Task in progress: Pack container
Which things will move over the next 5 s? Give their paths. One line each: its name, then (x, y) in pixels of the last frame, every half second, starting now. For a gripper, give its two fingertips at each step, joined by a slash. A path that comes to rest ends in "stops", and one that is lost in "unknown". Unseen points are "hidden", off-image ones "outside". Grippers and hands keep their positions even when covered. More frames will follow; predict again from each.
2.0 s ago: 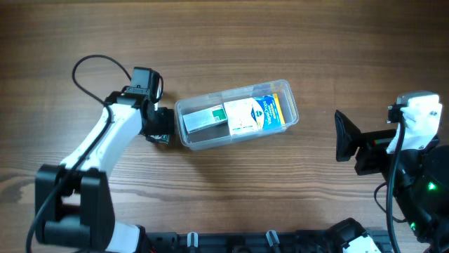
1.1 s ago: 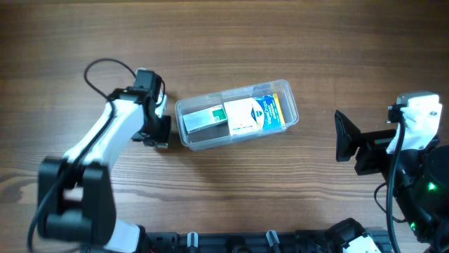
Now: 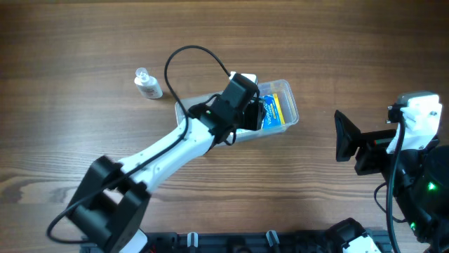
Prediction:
small white bottle: (148, 85) (148, 85) (148, 85) (148, 85) (148, 85) hidden (148, 85) (148, 85) (149, 85) (151, 93) (157, 98)
robot's left gripper: (246, 109)/(263, 112) (235, 105)/(252, 106) (229, 99)/(250, 100) (225, 99)/(257, 100) (195, 75)/(231, 79) (116, 77)/(150, 68) (130, 75)/(154, 72) (135, 76)/(149, 74) (139, 74)/(151, 74) (141, 77)/(149, 77) (135, 78)/(144, 79)

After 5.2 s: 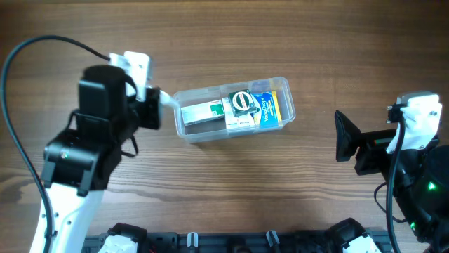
small dark green box with white ring: (242, 103) (243, 103) (247, 112) stops
small white bottle: (161, 98) hidden (210, 123) (213, 123) stops
robot's left gripper: (149, 89)/(159, 91) (199, 106)/(207, 109) (211, 107)/(218, 109) (211, 106)/(221, 110) (210, 112)/(226, 119) (158, 97)/(193, 105) (89, 154)/(134, 145) (110, 171)/(150, 166) (103, 145)/(144, 140) (124, 156)/(157, 152) (131, 159)/(162, 154)

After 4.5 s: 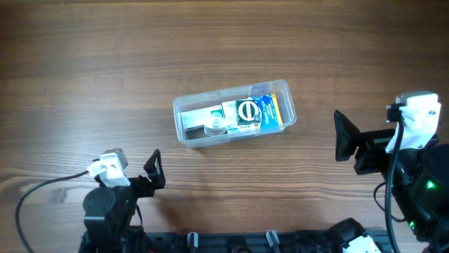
robot's right gripper: (338, 112)/(392, 105) (338, 112)/(392, 105) (338, 112)/(392, 105) (337, 116)/(392, 108) (344, 108)/(394, 109) (317, 141)/(354, 143) (313, 147)/(348, 150) stops

